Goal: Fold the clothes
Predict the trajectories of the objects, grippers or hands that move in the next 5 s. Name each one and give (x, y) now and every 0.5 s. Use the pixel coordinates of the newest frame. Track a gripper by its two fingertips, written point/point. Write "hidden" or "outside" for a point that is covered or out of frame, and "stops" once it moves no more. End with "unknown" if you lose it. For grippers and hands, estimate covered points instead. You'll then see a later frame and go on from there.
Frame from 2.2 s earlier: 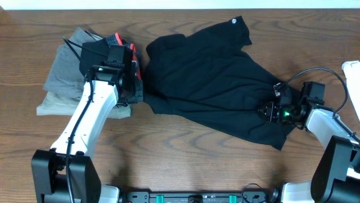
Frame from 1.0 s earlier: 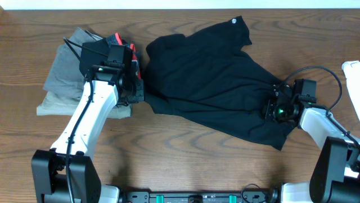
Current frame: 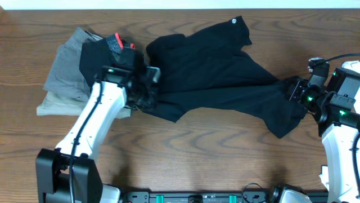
black polo shirt: (218, 78) (219, 78) (219, 78) (219, 77) (222, 83) (228, 93) (247, 105) (247, 102) (250, 107) (256, 72) (254, 50)
robot's left gripper: (154, 104)/(158, 105) (163, 113)/(171, 119) (170, 116)/(179, 124) (167, 121)/(167, 121) (142, 50)/(143, 50) (137, 60)/(138, 60) (151, 79)/(152, 79) (167, 72)/(167, 73) (151, 90)/(152, 91) outside outside
robot's right gripper: (286, 80)/(286, 80) (286, 80)/(286, 80) (287, 80)/(287, 80) (287, 80)/(287, 80) (306, 75)/(306, 75) (352, 49)/(352, 49) outside outside outside outside outside

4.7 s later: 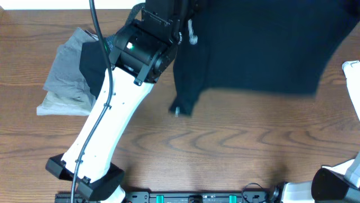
black polo shirt: (259, 45) (251, 54) (235, 75) (237, 80) stops
robot's left gripper: outside (176, 15)/(177, 17) (170, 68)/(174, 74) (160, 66)/(171, 74) (175, 111)/(185, 116) (173, 119)/(186, 125) (176, 133)/(177, 133) (180, 108)/(183, 110) (170, 117)/(171, 117) (168, 122)/(168, 122) (168, 122)/(168, 122)
robot's right gripper: outside outside (336, 54)/(341, 55) (310, 70)/(327, 77) (292, 94)/(306, 103) (292, 93)/(306, 102) (292, 93)/(306, 102) (292, 92)/(307, 101) (291, 95)/(306, 104) (287, 97)/(301, 106) (278, 105)/(286, 112)

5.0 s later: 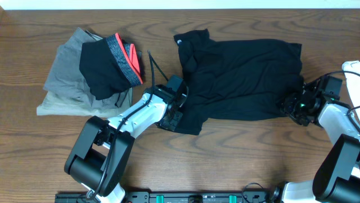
black polo shirt: (236, 81) (237, 82) (238, 88) (238, 88) (238, 88) (238, 88) (238, 88) (239, 88) (239, 85) (239, 83) (235, 83)
robot's left gripper: (168, 122)/(168, 122) (167, 123)/(167, 123) (165, 127)/(165, 127) (166, 113)/(172, 116) (163, 113)/(173, 119) (149, 120)/(167, 124) (164, 131)/(164, 132) (164, 131)/(164, 131) (164, 131)/(164, 131) (160, 93)/(161, 93) (136, 40)/(137, 40)
robot's right gripper: (278, 105)/(286, 112) (290, 115)/(290, 115) (327, 132)/(327, 132) (313, 98)/(317, 102) (291, 110)/(303, 122) (297, 118)/(310, 132) (296, 118)/(311, 133) (303, 125)/(316, 142) (307, 135)/(307, 136) (326, 108)/(326, 108) outside

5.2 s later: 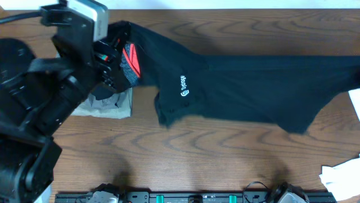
black polo shirt: (233, 83) (229, 94) (249, 60) (204, 82) (234, 116) (238, 30) (224, 28) (221, 53) (220, 63) (226, 66) (231, 72)
robot's left gripper: (125, 22)/(126, 23) (116, 20)/(117, 20) outside (83, 74)/(85, 75) (154, 26)/(155, 26) outside (158, 44)/(159, 44) (149, 69)/(150, 70) stops
robot's right gripper: outside outside outside outside outside outside (311, 54)/(315, 57) (302, 75)/(310, 80) (268, 111)/(278, 117) (273, 118)/(273, 118) (301, 129)/(301, 129)

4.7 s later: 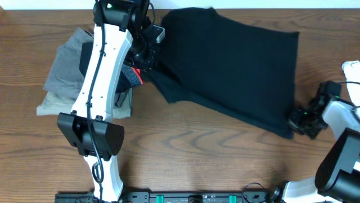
black polo shirt: (229, 68) (231, 74) (234, 74) (236, 75) (238, 77) (239, 80) (239, 76) (239, 70) (240, 66) (241, 63) (241, 62)
robot's left gripper: (148, 69)/(150, 70) (146, 69)/(152, 70) (151, 92)/(164, 95) (159, 105)/(175, 107) (163, 131)/(164, 131) (176, 142)/(176, 142) (165, 119)/(165, 120) (160, 98)/(161, 99) (170, 71)/(170, 71) (175, 57)/(176, 57) (151, 74)/(175, 82)
robot's right gripper: (292, 128)/(292, 128) (303, 131)/(303, 131) (312, 130)/(312, 130) (313, 126)/(313, 126) (318, 124)/(318, 124) (321, 131)/(321, 131) (318, 123)/(318, 123) (327, 111)/(327, 111) (329, 102)/(329, 102) (330, 87)/(335, 94) (310, 94)/(321, 112)

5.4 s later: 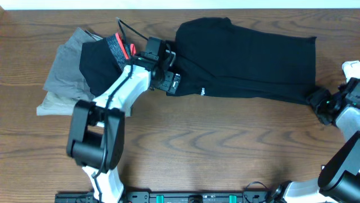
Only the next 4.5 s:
black polo shirt: (241, 62) (241, 62) (239, 64) (241, 76) (242, 88) (240, 92) stops
robot's left gripper: (153, 78)/(176, 86) (163, 85)/(169, 87) (165, 97)/(166, 97) (163, 105)/(163, 105) (159, 121)/(165, 123) (156, 100)/(172, 103) (178, 42)/(192, 48) (187, 30)/(200, 35) (191, 40)/(201, 44) (201, 49)/(201, 50)
robot's right gripper: (309, 97)/(317, 109) (311, 101)/(316, 110) (314, 102)/(316, 107) (324, 109)/(324, 109) (347, 110)/(351, 119) (334, 99)/(340, 111) (300, 82)/(307, 90) (294, 67)/(303, 74) (291, 70)/(301, 77) (295, 71)/(306, 79)

